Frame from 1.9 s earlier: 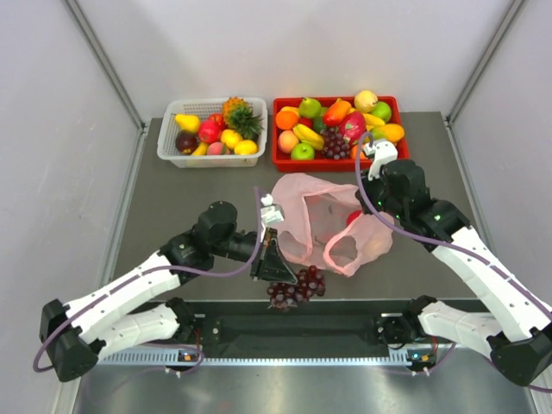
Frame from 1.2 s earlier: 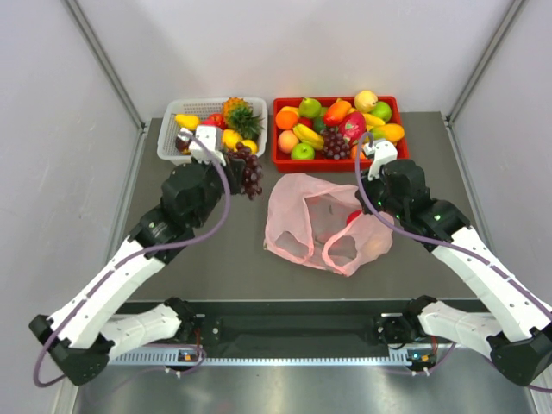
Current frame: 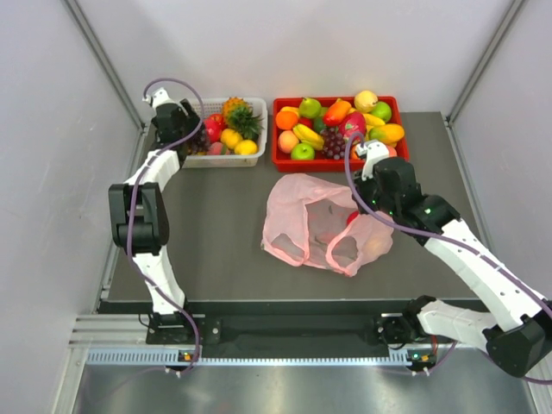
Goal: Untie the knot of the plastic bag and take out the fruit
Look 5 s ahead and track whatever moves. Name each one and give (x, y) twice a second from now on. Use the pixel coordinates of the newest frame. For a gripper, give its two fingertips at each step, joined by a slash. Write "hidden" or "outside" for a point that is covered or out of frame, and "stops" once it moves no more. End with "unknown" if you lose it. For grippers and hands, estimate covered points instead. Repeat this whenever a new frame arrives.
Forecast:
pink plastic bag: (326, 224) (327, 224) (328, 224) (328, 225) (327, 227) (323, 233) (321, 236) (321, 237) (322, 236) (321, 235) (315, 229)
yellow pear: (374, 247) (374, 247) (374, 247) (374, 247) hidden hidden hidden hidden hidden (338, 230) (328, 233)
red apple: (357, 221) (357, 221) (357, 221) (357, 221) (353, 222) (341, 225) (329, 226) (319, 225) (315, 224) stops
robot's left gripper: (180, 129)/(198, 119) (189, 133)/(211, 119) (283, 190)/(300, 194) (328, 245)/(335, 250) (351, 249)/(361, 254) (351, 242)/(372, 248) (342, 239)/(366, 241) (354, 238)/(364, 238) (349, 238)/(358, 239) (339, 235)/(351, 238) (317, 239)/(330, 242)
robot's right gripper: (354, 195)/(354, 195) (355, 194)/(355, 194) (359, 194)/(359, 194) (354, 200)/(354, 200) (347, 204)/(347, 204) (332, 211)/(332, 211) (327, 213)/(327, 213) (328, 212)/(328, 212) (334, 206)/(334, 206) (336, 203)/(336, 203) (346, 195)/(346, 195)

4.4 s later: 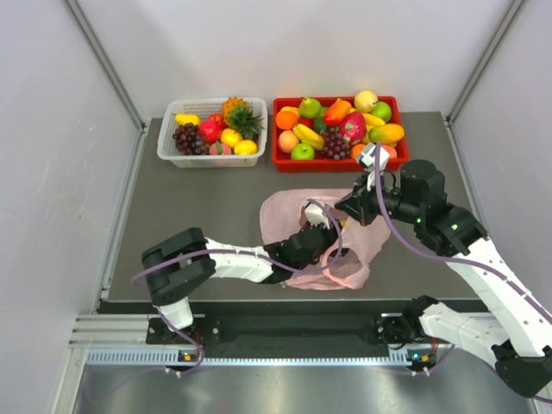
pink plastic bag: (323, 236) (317, 230) (316, 219) (317, 209) (335, 203) (364, 207) (369, 212) (367, 215) (365, 219) (364, 221) (369, 224)
yellow pear: (340, 229) (330, 232) (308, 224) (286, 200) (247, 141) (224, 118) (224, 122) (227, 127) (227, 131) stops
red apple: (314, 225) (312, 226) (322, 228) (333, 225) (341, 237) (359, 219) (361, 197) (359, 195) (357, 197) (356, 200) hidden
robot's left gripper: (342, 233)/(354, 236) (323, 236)/(335, 239) (294, 239)/(306, 243) (277, 211)/(289, 214) (233, 144)/(245, 140) (214, 127)/(224, 120) (221, 134)/(230, 126) (212, 137)/(230, 121) (224, 155)/(241, 143) (304, 240)/(305, 241) (331, 241)/(332, 241)
robot's right gripper: (336, 204)/(336, 204) (343, 196)/(343, 196) (356, 184)/(356, 184) (367, 181)/(367, 181) (387, 164)/(387, 164) (383, 154)/(383, 154) (374, 166)/(374, 166) (371, 168)/(371, 168) (362, 181)/(362, 181) (362, 194)/(362, 194) (363, 207)/(363, 207)

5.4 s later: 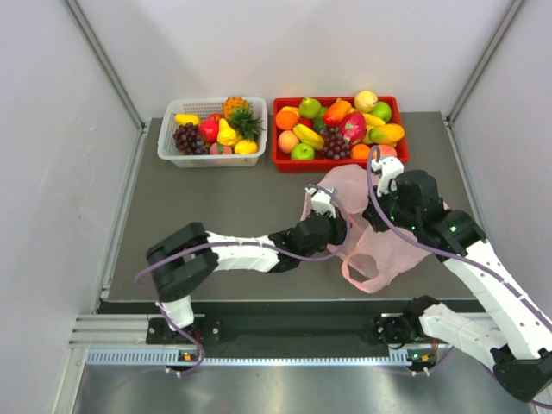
pink plastic bag: (373, 227) (373, 227) (371, 227) (368, 228) (362, 233) (362, 239) (361, 237) (359, 236) stops
robot's left gripper: (348, 223)/(350, 224) (341, 210)/(367, 217) (347, 205)/(371, 219) (348, 207)/(370, 226) (324, 222)/(345, 241) (335, 215)/(358, 233) (348, 207)/(369, 221) (352, 214)/(356, 217) (338, 224)/(338, 224) (327, 235)/(327, 235) (331, 257)/(331, 257)
robot's right gripper: (364, 213)/(364, 213) (366, 212)/(366, 212) (366, 211)/(366, 211) (363, 207)/(363, 207) (342, 228)/(342, 228) (346, 234)/(346, 234) (343, 235)/(343, 235) (345, 232)/(345, 232) (360, 215)/(360, 215) (373, 193)/(373, 193) (374, 198)/(398, 194)

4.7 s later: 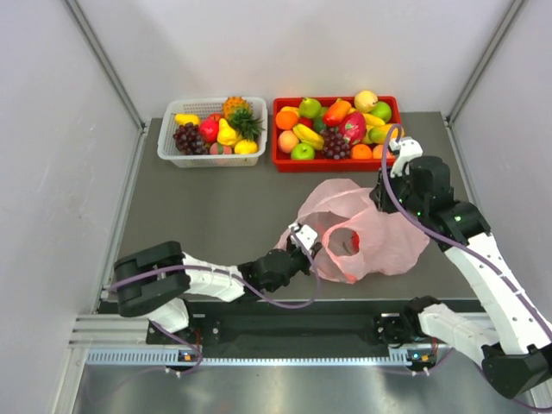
pink plastic bag: (357, 233) (354, 234) (355, 237) (359, 243) (359, 244) (357, 242) (361, 238) (363, 238) (361, 239) (359, 245) (357, 249)
red apple: (360, 241) (363, 236) (364, 237) hidden hidden (373, 235) hidden (379, 223) (366, 237) (358, 250) (353, 260)
robot's left gripper: (322, 244)/(322, 244) (330, 257)/(330, 257) (344, 260)/(344, 260) (385, 262)/(385, 262) (381, 261)/(381, 261) (362, 241)/(385, 253) (360, 229)/(386, 239) (368, 223)/(389, 233) (365, 225)/(385, 237) (360, 235)/(381, 250) (342, 251)/(361, 268)
robot's right gripper: (372, 193)/(378, 192) (387, 200)/(414, 197) (369, 229)/(397, 221) (392, 237)/(406, 236) (404, 236)/(404, 236) (404, 235)/(404, 235) (396, 232)/(397, 232) (391, 234)/(391, 234) (389, 234)/(389, 234) (376, 231)/(395, 227) (362, 230)/(385, 219)

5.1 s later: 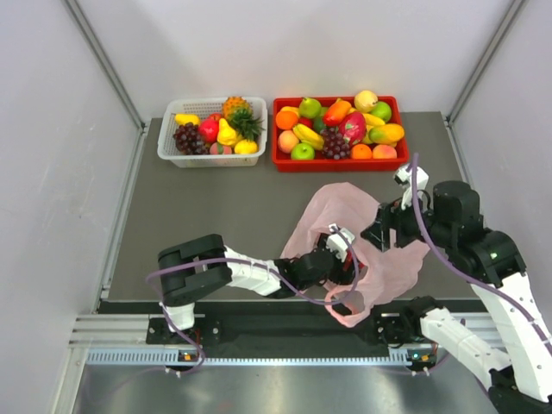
pink plastic bag: (357, 250) (356, 249) (356, 246) (357, 237) (360, 226) stops
red apple: (352, 261) (350, 256) (347, 254) (340, 260) (306, 214) (246, 139) (206, 105) (199, 108) stops
robot's left gripper: (340, 253)/(359, 269) (337, 246)/(356, 262) (337, 250)/(355, 267) (327, 259)/(342, 278) (295, 212)/(313, 229) (229, 144)/(251, 141) (192, 114)/(213, 106) (186, 116)/(207, 107) (185, 127)/(208, 115) (215, 186)/(238, 176) (210, 219)/(230, 221)
robot's right gripper: (362, 232)/(380, 222) (351, 249)/(366, 238) (365, 237)/(365, 237) (373, 219)/(373, 219) (373, 203)/(373, 203) (371, 205)/(371, 205) (368, 208)/(368, 208) (364, 207)/(364, 207) (360, 203)/(365, 202) (346, 203)/(374, 198) (358, 219)/(381, 210)

